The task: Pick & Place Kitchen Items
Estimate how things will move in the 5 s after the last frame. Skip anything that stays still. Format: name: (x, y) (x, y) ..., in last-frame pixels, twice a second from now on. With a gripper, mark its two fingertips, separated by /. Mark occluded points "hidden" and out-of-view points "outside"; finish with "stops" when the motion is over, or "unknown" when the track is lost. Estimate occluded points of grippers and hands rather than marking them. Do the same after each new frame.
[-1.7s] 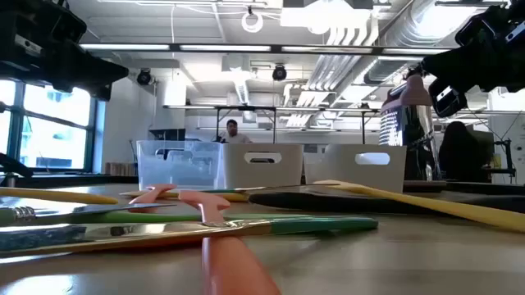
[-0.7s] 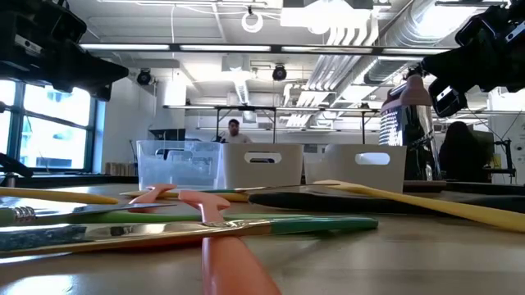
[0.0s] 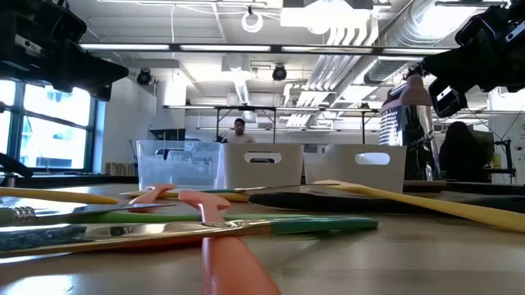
robot's right gripper: (424, 65)/(424, 65) (424, 65)/(423, 65) (415, 70)/(414, 71) (409, 64)/(409, 64) (414, 41)/(412, 45) outside outside/(368, 3) (362, 37)/(369, 56) (335, 82)/(351, 96) (306, 61)/(320, 77) (306, 59)/(319, 75)

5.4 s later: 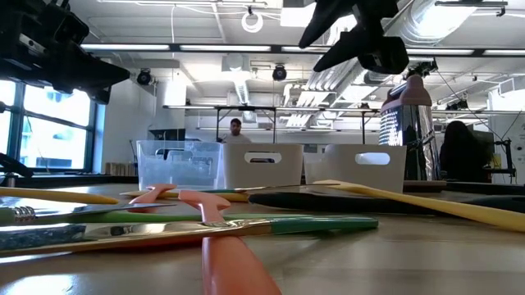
robot's right gripper: (302, 49)/(314, 69) (329, 49)/(350, 83) (353, 97)/(378, 122) (330, 69)/(353, 106) (374, 146)/(390, 158) (371, 169)/(386, 176) (381, 199)/(394, 199) (390, 203)/(398, 204) (401, 205)/(402, 205) stops

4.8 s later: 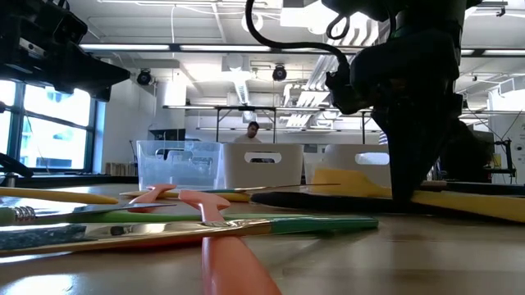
yellow spatula: (424, 196) (418, 192) (416, 155) (414, 118) (354, 88) (335, 99) (340, 130) (343, 138) (343, 138) (342, 157) (342, 168)
robot's right gripper: (403, 205)/(403, 205) (401, 195)/(401, 195) (415, 195)/(415, 195) (368, 113)/(368, 114) (323, 64)/(323, 64) (335, 100)/(335, 100) (334, 125)/(335, 125) (338, 135)/(339, 135) (338, 136)/(339, 136) (332, 135)/(344, 136) (286, 86)/(295, 92)

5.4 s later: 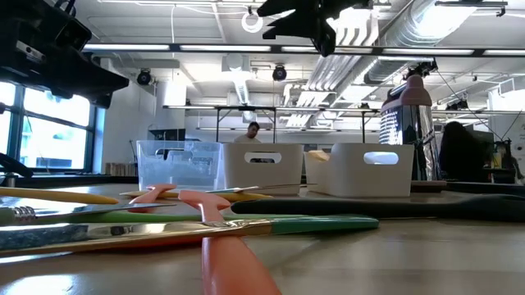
robot's left gripper: (123, 86)/(123, 86) (131, 82)/(120, 73) (141, 67)/(127, 46) (167, 44)/(157, 21) (149, 78)/(144, 51) (7, 73)/outside outside outside outside outside outside
robot's right gripper: (260, 12)/(264, 28) outside/(270, 1) outside/(269, 14) outside outside outside outside outside outside outside outside

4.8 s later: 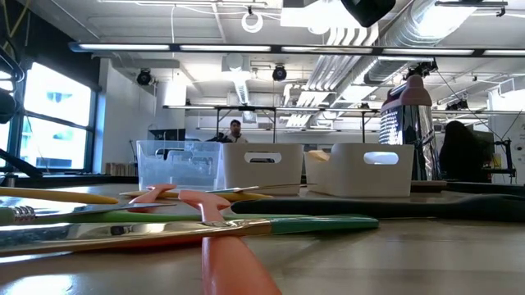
slim metal utensil: hidden hidden hidden hidden hidden hidden (86, 4) hidden (179, 16) (201, 18) (218, 23)

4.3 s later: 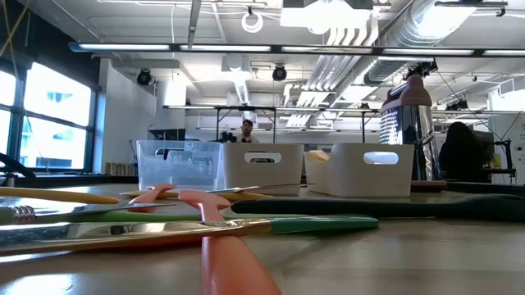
slim metal utensil: (194, 16) (211, 21) (228, 26) (239, 31) (245, 33) (263, 30) (278, 47) (271, 89) (271, 118) (273, 129) (275, 136)
robot's left gripper: outside outside outside outside outside (239, 45)/(238, 43) (193, 84)/(192, 84) (178, 91)/(178, 92) stops
robot's right gripper: outside outside outside outside outside outside (281, 3)/(282, 5) (267, 60)/(268, 61) (263, 95)/(264, 96) (267, 109)/(268, 110) (265, 122)/(266, 123)

